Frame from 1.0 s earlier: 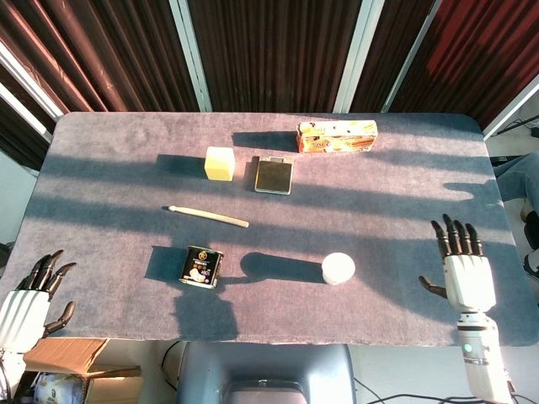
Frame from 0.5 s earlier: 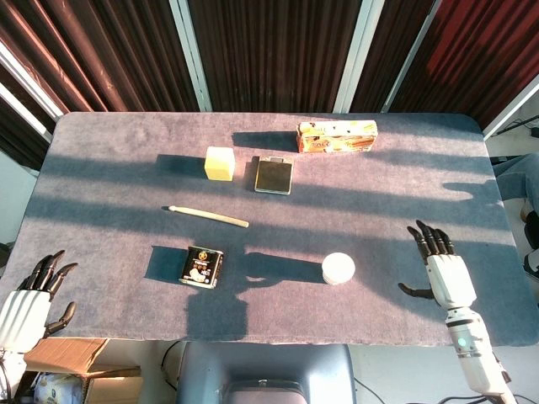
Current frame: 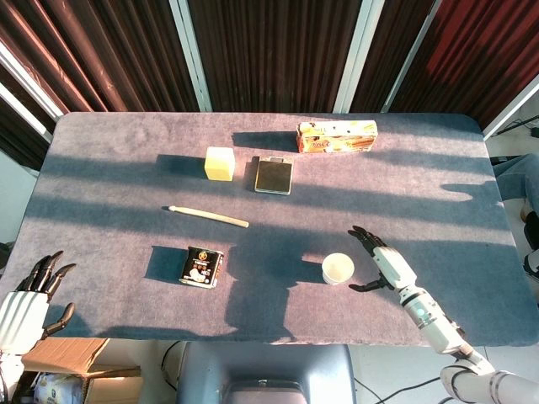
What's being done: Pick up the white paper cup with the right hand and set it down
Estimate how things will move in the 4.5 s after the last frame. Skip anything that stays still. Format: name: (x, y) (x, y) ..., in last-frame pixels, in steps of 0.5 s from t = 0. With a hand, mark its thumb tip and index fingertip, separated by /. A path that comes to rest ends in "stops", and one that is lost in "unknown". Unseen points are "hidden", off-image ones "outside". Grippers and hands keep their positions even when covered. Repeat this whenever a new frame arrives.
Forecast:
white paper cup: (338, 268) (339, 266) (349, 260) (354, 263) (353, 267) (353, 268) (357, 260) (366, 252) (360, 266) (360, 266)
right robot hand: (349, 286)/(348, 231) (341, 278)/(342, 246) (353, 270)/(351, 247) (359, 271)/(349, 249) (362, 275)/(350, 246) (365, 275)/(354, 246) (372, 264)/(355, 243) (386, 240)/(351, 234) (382, 246)/(343, 233) (368, 258)/(334, 234)

